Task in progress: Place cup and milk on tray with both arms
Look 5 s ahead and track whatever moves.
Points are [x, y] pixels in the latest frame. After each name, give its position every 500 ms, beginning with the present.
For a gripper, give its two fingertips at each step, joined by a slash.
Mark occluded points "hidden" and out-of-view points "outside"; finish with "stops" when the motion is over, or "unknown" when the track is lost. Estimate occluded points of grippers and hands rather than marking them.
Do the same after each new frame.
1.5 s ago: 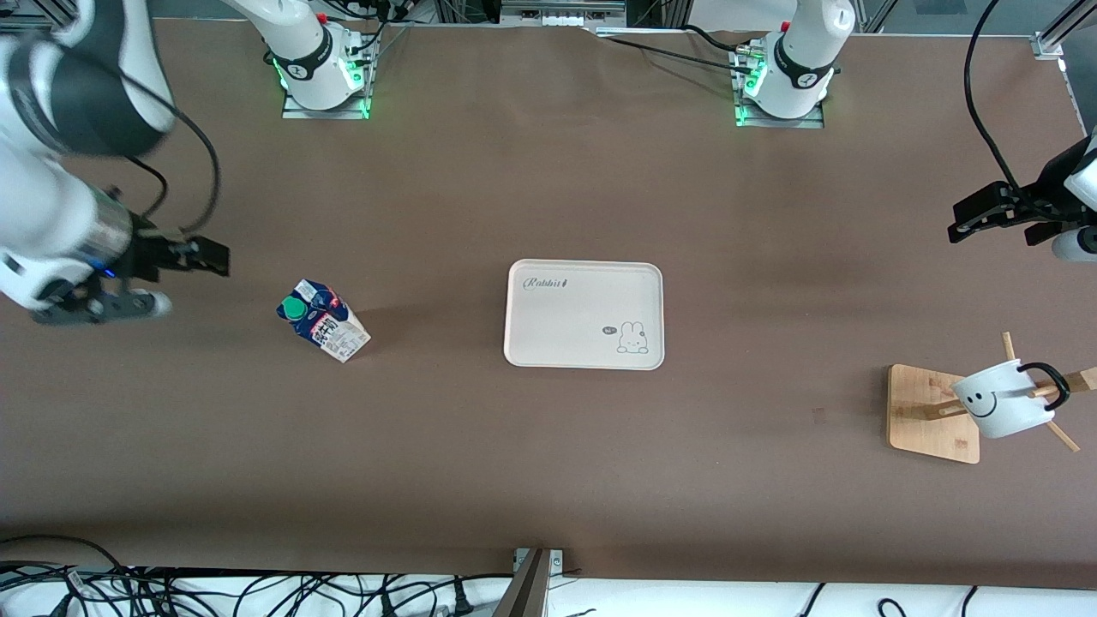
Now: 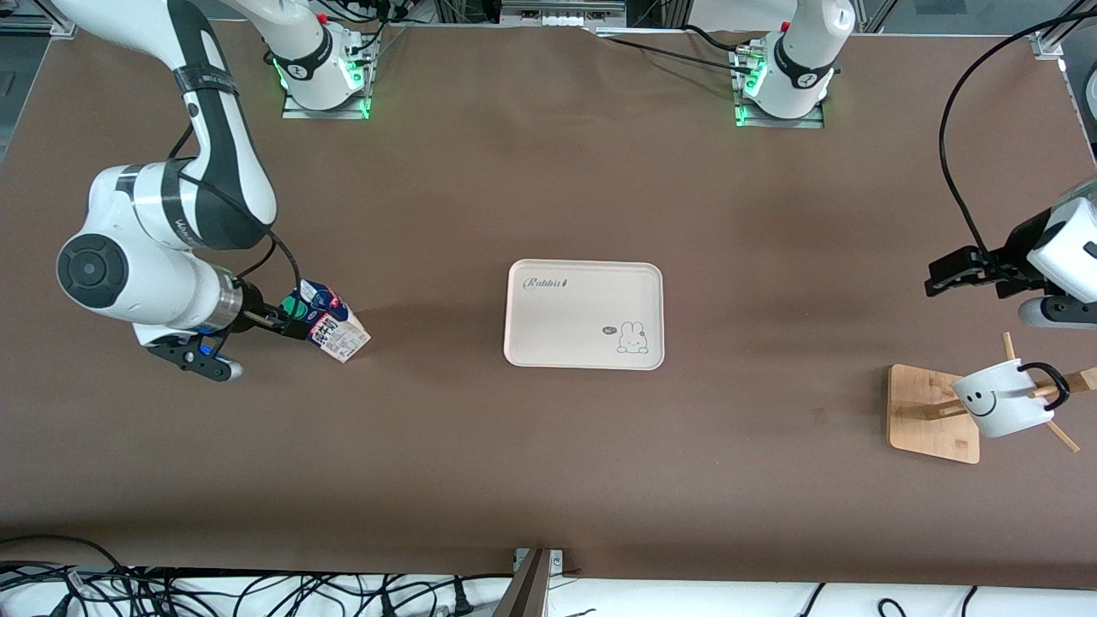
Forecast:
blue and white milk carton: [324, 320] [325, 320] [341, 317] [410, 302] [507, 285] [538, 291] stops
robot's left gripper: [929, 291]/[994, 293] [927, 317]/[992, 318] [923, 345]/[985, 345] [911, 342]/[970, 341] [906, 338]/[963, 337] [907, 325]/[964, 323] [929, 319]/[986, 315] [919, 338]/[974, 333] [907, 349]/[961, 343] [912, 369]/[967, 363] [917, 381]/[972, 375]
robot's right gripper: [256, 308]/[302, 329] [269, 303]/[313, 324] [308, 304]/[330, 313] [375, 287]/[400, 292] [503, 256]/[530, 255] [518, 274]/[544, 273] [517, 279]/[550, 278] [515, 284]/[567, 282] [390, 292]/[449, 292] [196, 235]/[261, 231] [163, 199]/[230, 196]

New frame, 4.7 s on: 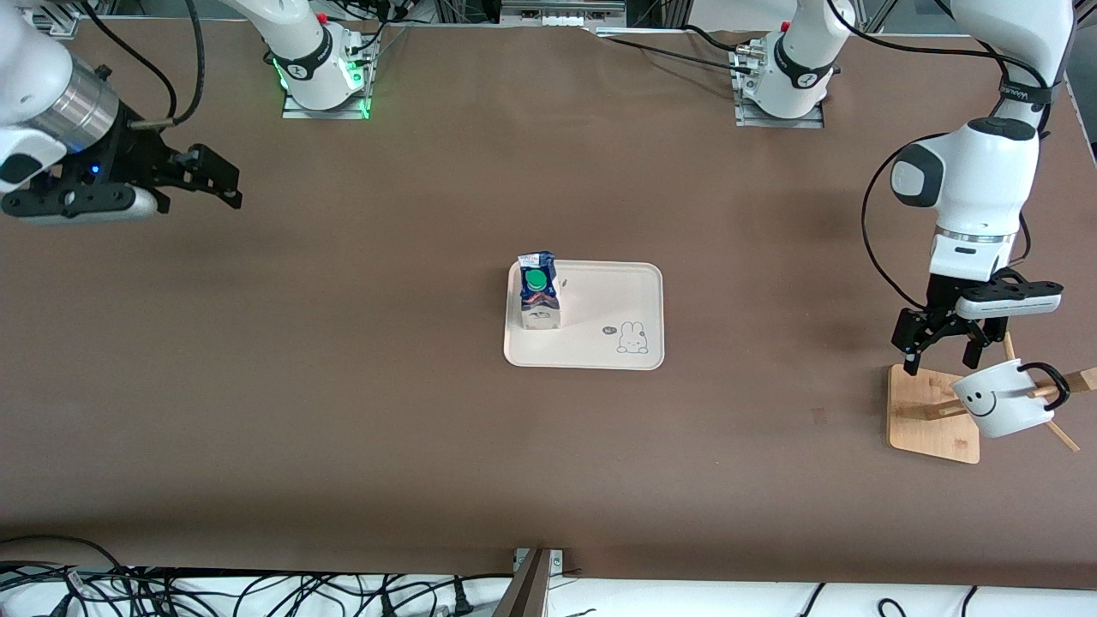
white smiley mug: [1006, 398] [1006, 398] [1006, 398] [1005, 396] [1005, 397] [1009, 400] [1019, 408] [1013, 406] [979, 394] [909, 371] [868, 350]
robot's left gripper: [912, 374]/[967, 368] [924, 386]/[981, 380] [934, 392]/[992, 386] [950, 394]/[1009, 386] [960, 396]/[1016, 388] [974, 401]/[999, 397] [977, 400]/[983, 399] [971, 395]/[976, 394] [939, 380]/[945, 380] [875, 352]/[880, 352] [851, 312]/[856, 313]
robot's right gripper: [169, 209]/[235, 205] [163, 199]/[231, 196] [154, 200]/[223, 197] [153, 208]/[222, 206] [153, 212]/[222, 210] [153, 215]/[222, 213] [149, 219]/[218, 217] [150, 219]/[219, 218] [149, 219]/[218, 217] [152, 225]/[221, 222] [154, 228]/[223, 225]

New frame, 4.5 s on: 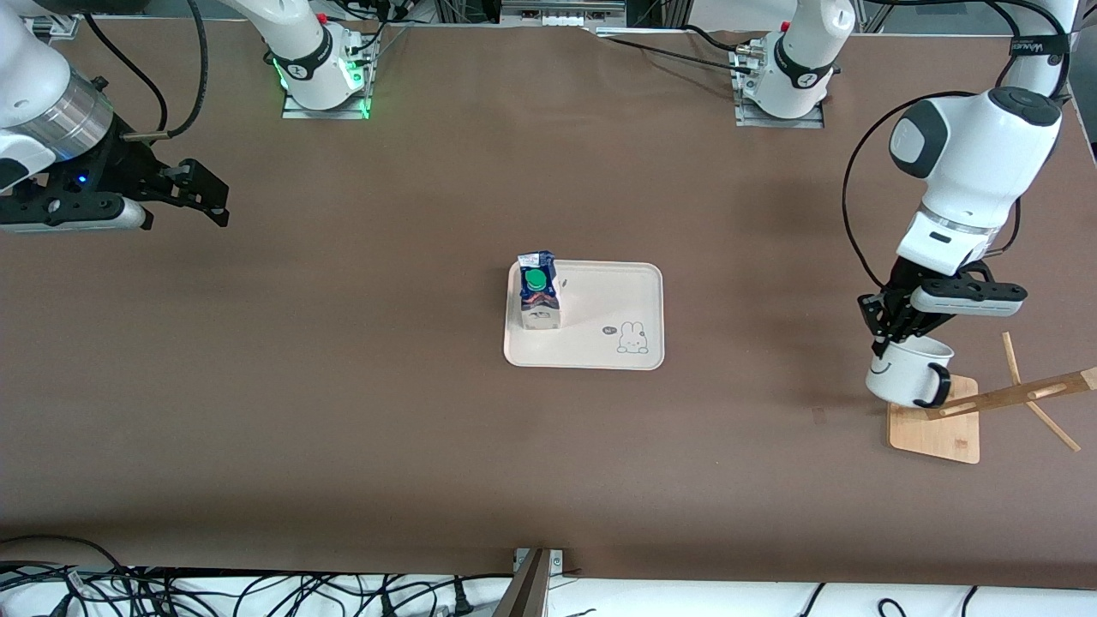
white smiley mug: [910, 372] [869, 350] [827, 329] [781, 310] [709, 310] hidden hidden hidden hidden hidden hidden
robot's left gripper: [876, 353]/[881, 353] [851, 313]/[856, 314] [804, 284]/[809, 285] [765, 280]/[770, 281] [692, 284]/[696, 285] [650, 289]/[654, 289] [631, 288]/[635, 288] [612, 288]/[616, 288] [600, 292]/[603, 292] [606, 297]/[610, 297] [604, 300]/[622, 301]

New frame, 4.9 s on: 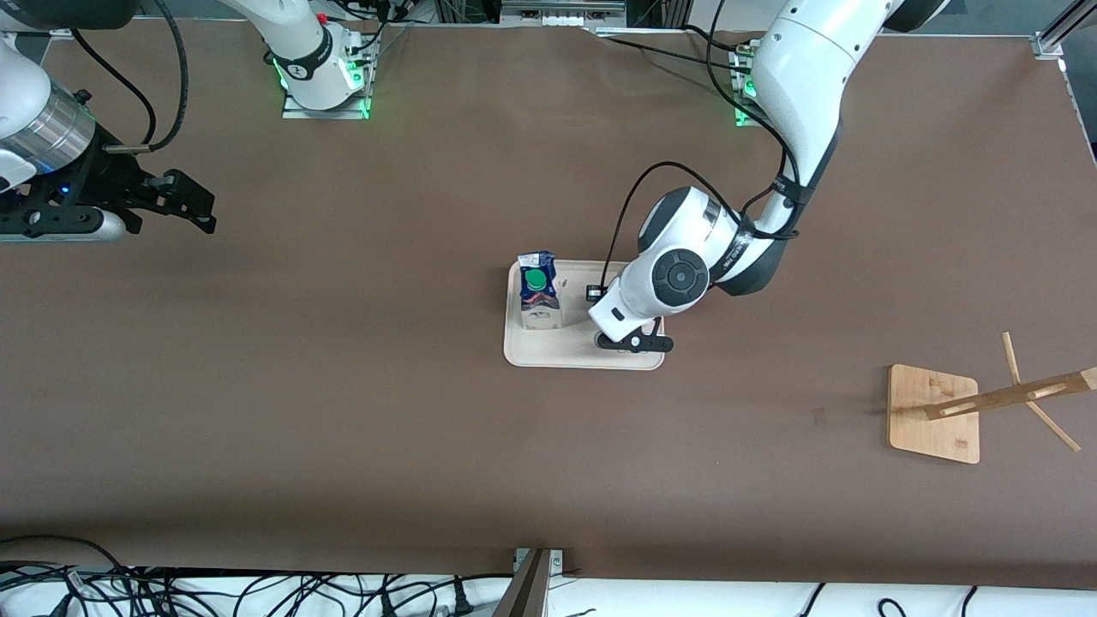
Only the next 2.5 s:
robot's left gripper: [606, 299]/[615, 299] [604, 294]/[646, 296] [694, 291]/[749, 289] [837, 286]/[905, 284] [914, 285]/[982, 285] [931, 256]/[1004, 257]

